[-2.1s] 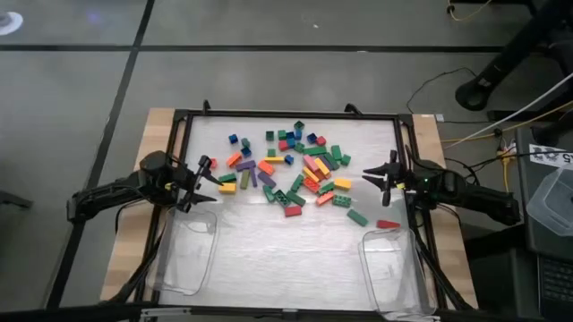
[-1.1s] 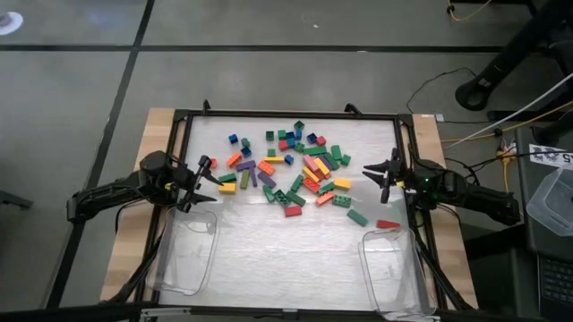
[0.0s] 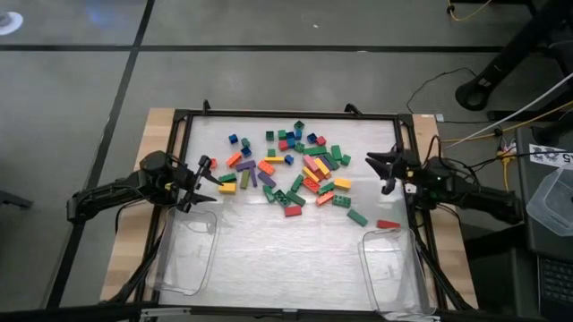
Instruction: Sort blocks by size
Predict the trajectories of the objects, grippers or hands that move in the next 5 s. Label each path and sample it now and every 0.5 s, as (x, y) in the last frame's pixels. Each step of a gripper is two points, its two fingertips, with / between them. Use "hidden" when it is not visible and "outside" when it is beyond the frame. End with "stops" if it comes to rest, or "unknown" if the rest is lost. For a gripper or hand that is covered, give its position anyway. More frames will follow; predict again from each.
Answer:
small green block: (346, 160) (346, 160) hidden hidden hidden hidden hidden hidden hidden hidden (397, 259)
robot's right gripper: (365, 159)/(366, 154) (350, 158)/(358, 147) (340, 160)/(348, 148) (342, 158)/(350, 148) (345, 163)/(353, 152) (344, 164)/(352, 153) (343, 166)/(347, 159) (332, 167)/(336, 161) (333, 191)/(336, 188) (361, 243)/(366, 237) (395, 267)/(400, 258)

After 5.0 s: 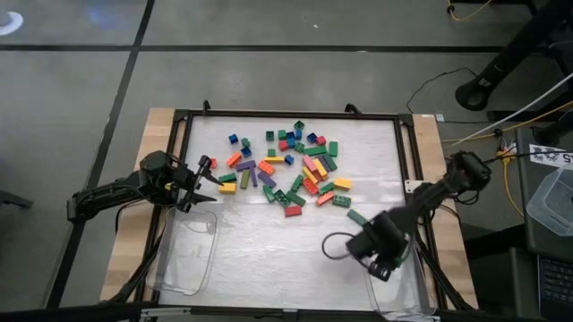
long orange brick: (325, 198) (325, 198) (325, 198) hidden (325, 198) hidden hidden hidden (292, 207) (266, 204) (253, 197)
robot's left gripper: (224, 187)/(217, 200) (224, 187)/(217, 200) (224, 187)/(217, 200) (224, 187)/(217, 200) (224, 187)/(217, 200) (224, 187)/(217, 200) (224, 187)/(217, 200) (224, 187)/(217, 200) (224, 187)/(217, 200) (222, 186)/(216, 199) (221, 168)/(218, 182)
robot's right gripper: (395, 267)/(400, 258) (397, 273)/(408, 259) (374, 251)/(381, 237) (346, 234)/(351, 220) (316, 204)/(323, 191) (322, 210)/(321, 196) (324, 208)/(323, 196) (323, 205)/(323, 200) (296, 205)/(295, 200) (258, 209)/(255, 202) (247, 204)/(244, 197)

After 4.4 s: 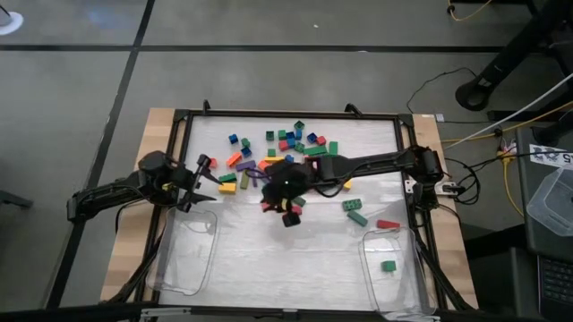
long orange brick: (269, 205) (256, 201) (243, 178) (231, 162) (230, 161) (230, 161) (230, 159) (228, 158) (223, 162) (206, 185) (195, 204)
robot's left gripper: (223, 186)/(217, 200) (220, 177)/(214, 190) (219, 159)/(217, 174) (219, 155)/(219, 170) (225, 156)/(224, 170) (234, 155)/(233, 170) (238, 160)/(238, 165) (238, 160)/(238, 165) (235, 166)/(234, 171) (217, 196)/(214, 201) (191, 213)/(188, 216)
robot's right gripper: (263, 210)/(261, 204) (250, 206)/(248, 200) (230, 182)/(229, 174) (222, 165)/(222, 157) (221, 164)/(221, 157) (221, 165)/(221, 157) (221, 165)/(221, 156) (220, 166)/(220, 152) (235, 157)/(236, 139) (272, 164)/(273, 146) (283, 169)/(284, 152)

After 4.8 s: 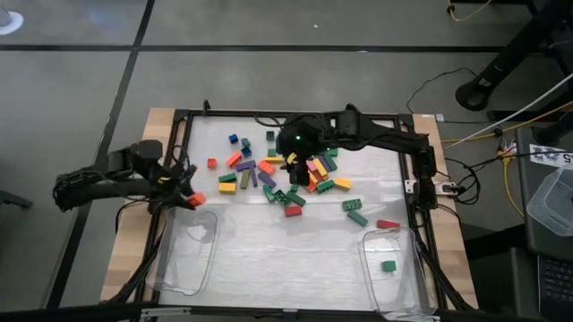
long orange brick: (196, 199) (193, 212) (189, 223) (187, 230) (185, 237) stops
robot's left gripper: (200, 205)/(196, 209) (182, 221)/(181, 223) (180, 231)/(181, 233) (176, 234)/(181, 238) (195, 228)/(196, 232) (220, 180)/(222, 187) (218, 163)/(220, 171) (211, 161)/(216, 167) stops
robot's right gripper: (282, 168)/(283, 152) (283, 169)/(284, 152) (283, 169)/(284, 152) (284, 169)/(285, 153) (297, 163)/(298, 146) (298, 158)/(300, 142) (298, 158)/(299, 142) (299, 158)/(300, 142) (299, 158)/(300, 142) (299, 159)/(301, 142) (307, 161)/(308, 145)

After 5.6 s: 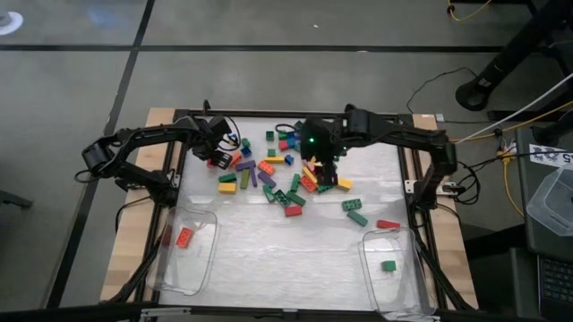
small orange cube: (212, 163) (212, 163) (212, 163) (212, 163) hidden hidden (279, 159) (285, 162) stops
robot's left gripper: (209, 158)/(216, 162) (206, 159)/(218, 164) (209, 161)/(220, 165) (207, 163)/(218, 167) (214, 166)/(219, 168) (232, 161)/(237, 163) (274, 161)/(275, 163) (288, 169)/(289, 171) stops
robot's right gripper: (314, 172)/(314, 157) (317, 180)/(317, 166) (313, 189)/(313, 175) (312, 188)/(311, 174) (313, 189)/(312, 175) (329, 180)/(330, 166) (311, 168)/(313, 153) (295, 182)/(295, 165) (289, 178)/(291, 160) stops

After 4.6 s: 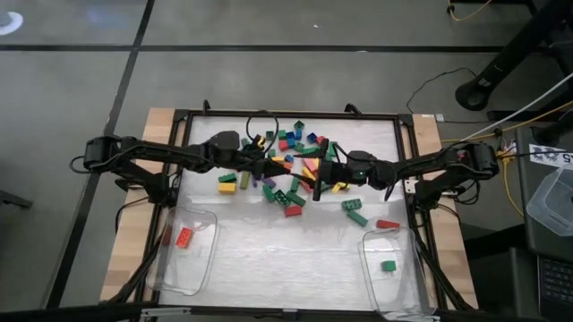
small orange cube: (286, 166) (286, 165) (286, 166) (288, 169) (303, 174) (344, 198) (371, 234) (373, 256) (375, 272) (379, 276) (379, 276)
robot's left gripper: (289, 169)/(290, 171) (289, 169)/(290, 171) (289, 169)/(290, 171) (289, 170)/(290, 172) (287, 171)/(288, 177) (287, 171)/(288, 178) (285, 173)/(286, 180) (285, 174)/(285, 183) (278, 171)/(279, 180) (247, 154)/(254, 162) (231, 149)/(239, 155)
robot's right gripper: (290, 174)/(292, 157) (289, 178)/(291, 161) (281, 179)/(282, 162) (281, 175)/(281, 166) (294, 175)/(295, 165) (345, 207)/(342, 199) (378, 250)/(376, 242) (377, 263)/(379, 254) (388, 271)/(392, 258) (380, 266)/(382, 252) (367, 257)/(362, 240)

